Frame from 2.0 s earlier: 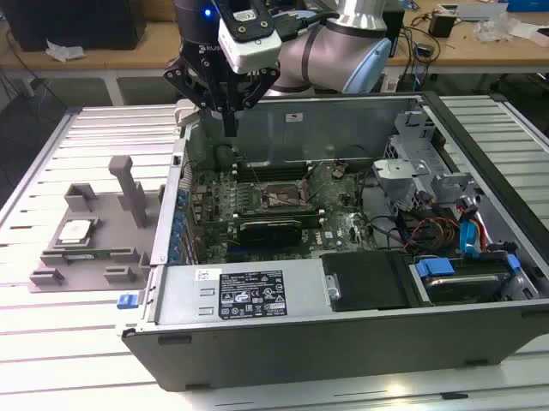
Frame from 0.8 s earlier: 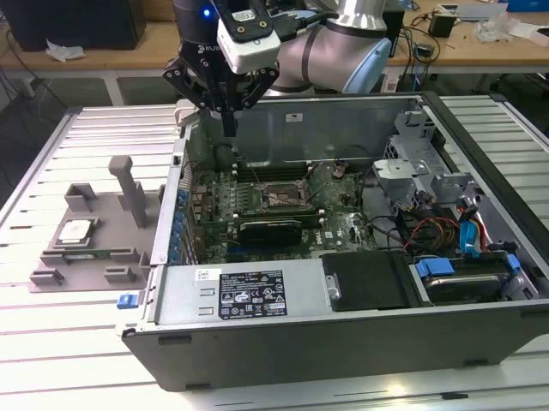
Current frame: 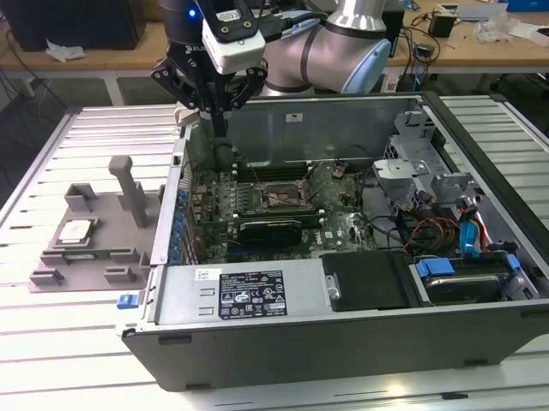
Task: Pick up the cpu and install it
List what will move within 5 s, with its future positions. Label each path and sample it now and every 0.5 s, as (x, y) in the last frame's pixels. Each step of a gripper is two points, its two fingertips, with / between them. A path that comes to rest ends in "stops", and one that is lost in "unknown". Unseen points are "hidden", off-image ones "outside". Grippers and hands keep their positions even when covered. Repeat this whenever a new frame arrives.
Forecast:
gripper: (223, 134)/(222, 134) (219, 134)/(218, 134) (212, 134)/(212, 134) (205, 134)/(205, 134) (195, 134)/(195, 134) (186, 134)/(185, 134) (174, 134)/(174, 134) (166, 135)/(165, 135) (155, 135)/(155, 135) (145, 136)/(144, 136) (139, 140)/(139, 140)

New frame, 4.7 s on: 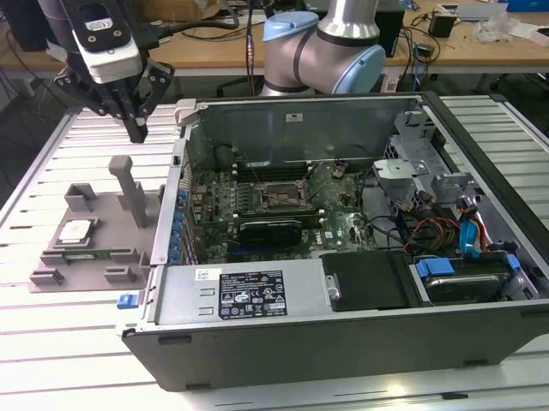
gripper: (141, 138)/(140, 138) (137, 142)/(136, 142) (129, 144)/(129, 144) (121, 146)/(120, 146) (113, 149)/(112, 149) (101, 152)/(101, 152) (94, 153)/(94, 153) (89, 155)/(88, 155) (85, 157)/(84, 157) (81, 160)/(81, 160) (78, 163)/(78, 163)

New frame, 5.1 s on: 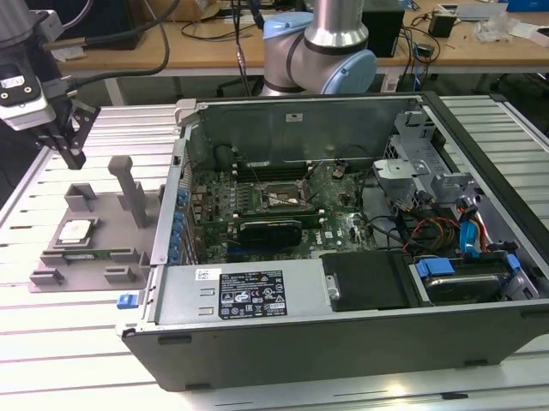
gripper: (77, 164)/(77, 164) (74, 166)/(74, 166) (71, 167)/(70, 167) (69, 168)/(69, 168) (69, 168)/(69, 168) (69, 168)/(69, 168) (66, 170)/(66, 170) (64, 174)/(64, 174) (62, 181)/(61, 181) (62, 185)/(61, 185) (62, 191)/(61, 191)

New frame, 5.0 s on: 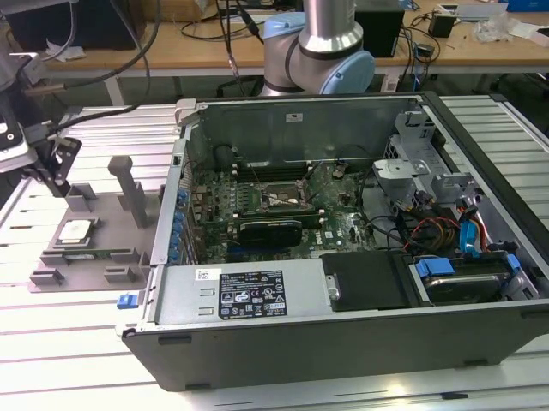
gripper: (62, 191)/(61, 191) (62, 198)/(62, 198) (63, 204)/(62, 204) (65, 211)/(64, 211) (65, 216)/(64, 216) (67, 223)/(67, 223) (70, 227)/(70, 227) (70, 228)/(70, 228) (77, 228)/(64, 228) (85, 226)/(54, 227) (86, 226)/(52, 226)

